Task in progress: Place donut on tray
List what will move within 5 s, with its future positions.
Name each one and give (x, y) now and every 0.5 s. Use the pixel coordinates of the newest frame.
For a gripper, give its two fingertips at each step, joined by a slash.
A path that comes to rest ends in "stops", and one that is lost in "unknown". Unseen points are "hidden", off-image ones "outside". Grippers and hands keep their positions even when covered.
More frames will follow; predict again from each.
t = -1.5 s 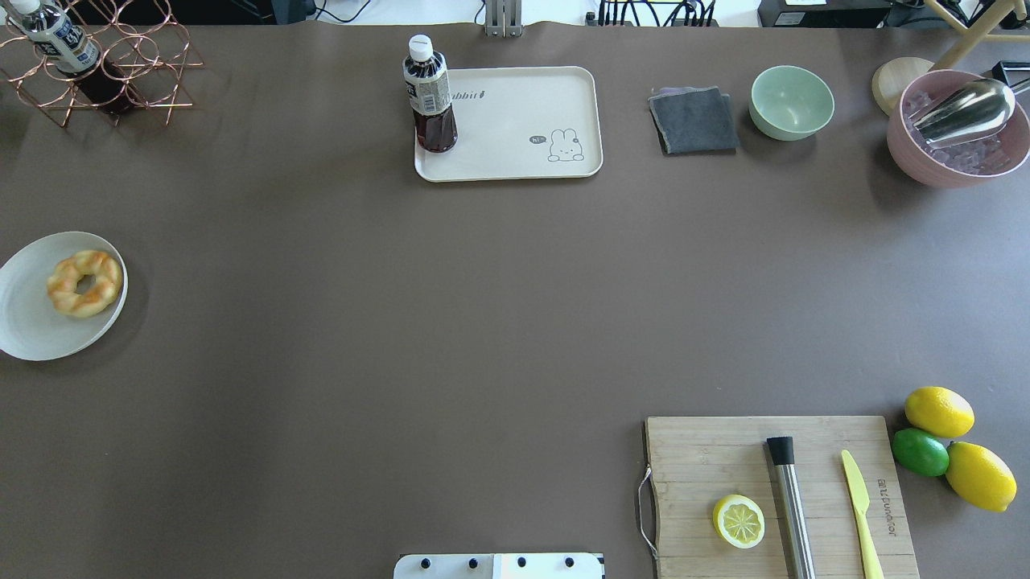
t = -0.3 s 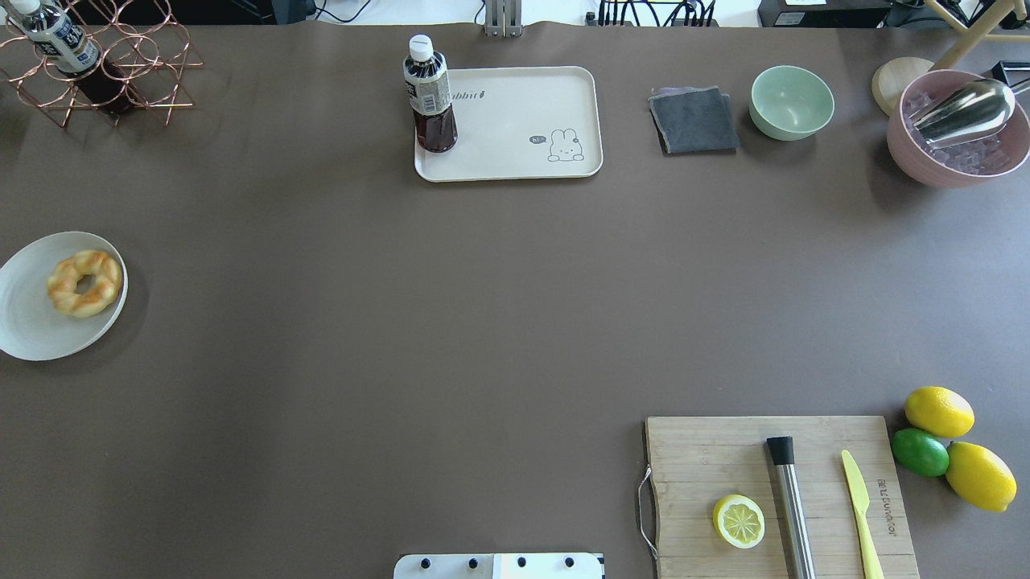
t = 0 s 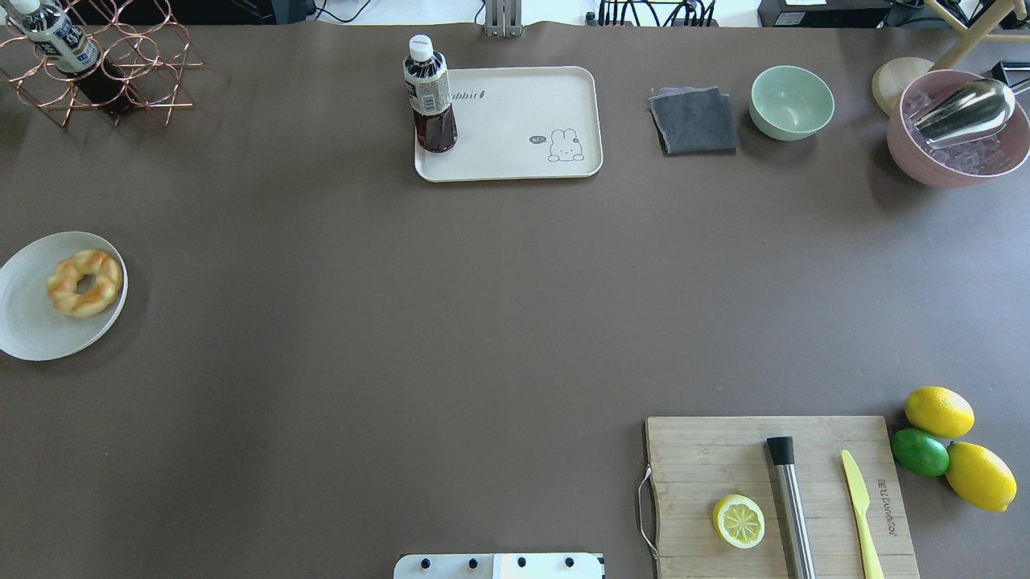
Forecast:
robot's left gripper: outside outside outside outside outside outside outside outside outside/(8, 299) outside/(16, 298) (14, 294)/(16, 294)

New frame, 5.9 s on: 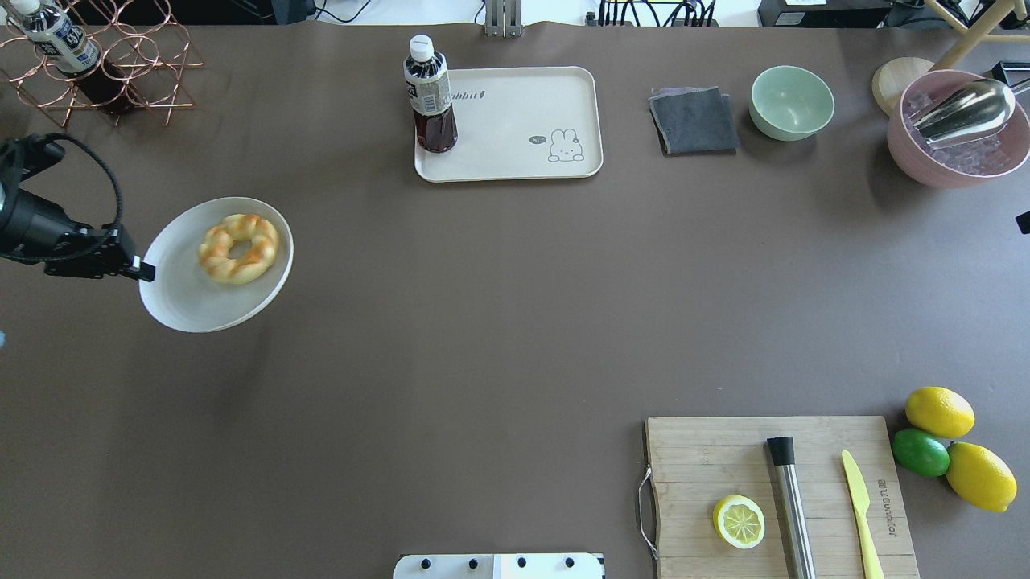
white round plate: (216, 264) (372, 270) (478, 273) (520, 280) (542, 281) (550, 281) (556, 281) (550, 287) (545, 263) (552, 208) (548, 148)
golden twisted donut: (238, 248) (381, 249) (478, 250) (517, 257) (539, 257) (547, 257) (554, 258) (546, 261) (546, 239) (555, 187) (556, 132)
robot's left gripper: (155, 277)/(156, 276) (304, 290)/(306, 289) (407, 298)/(409, 298) (446, 306)/(448, 305) (466, 308)/(468, 307) (471, 306)/(473, 305) (478, 299)/(480, 298) (469, 302)/(491, 291) (437, 300)/(496, 266) (392, 286)/(451, 249) (341, 284)/(398, 245)
robot's right gripper: (1014, 228)/outside (898, 218)/(953, 217) (751, 237)/(809, 243) (634, 271)/(694, 284) (608, 296)/(667, 310) (615, 304)/(650, 312) (628, 308)/(632, 309) (623, 302)/(626, 303) (621, 296)/(623, 297) (617, 249)/(619, 250) (607, 167)/(609, 168)

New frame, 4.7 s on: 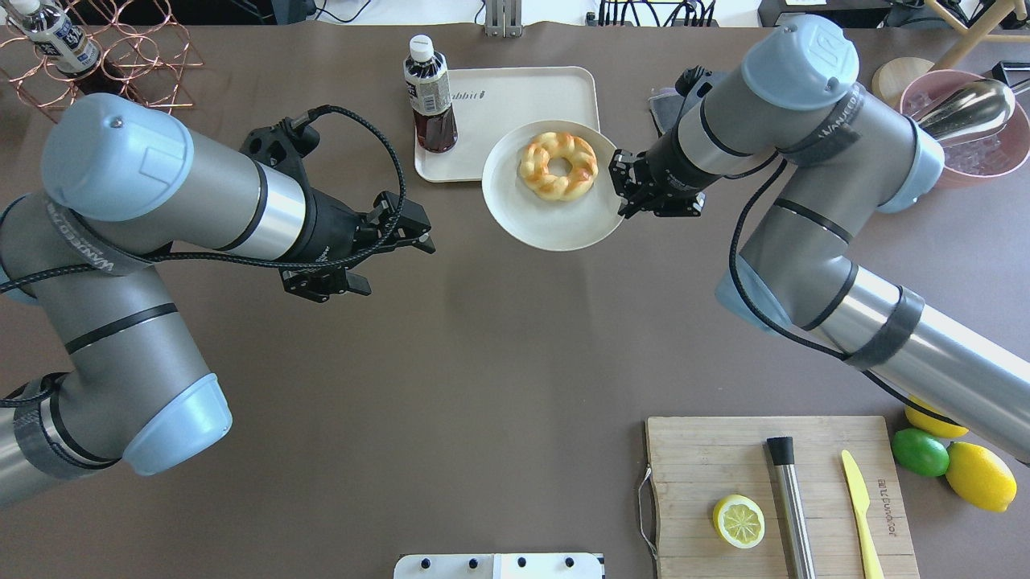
white round plate: (555, 185) (543, 124) (530, 100) (517, 103) stops
golden twisted donut: (558, 166) (554, 109) (543, 89) (530, 94) (533, 103) stops
robot's left gripper: (372, 285)/(430, 247) (320, 281)/(376, 242) (274, 276)/(332, 242) (265, 274)/(322, 239) (206, 257)/(265, 226) (80, 236)/(145, 226) outside outside outside outside outside
robot's right gripper: (618, 216)/(620, 217) (599, 152)/(600, 153) (572, 137)/(573, 138) (553, 146)/(554, 147) (547, 129)/(567, 149) (613, 123)/(662, 151) (773, 171)/(827, 188) (956, 211)/(1014, 218) outside outside outside

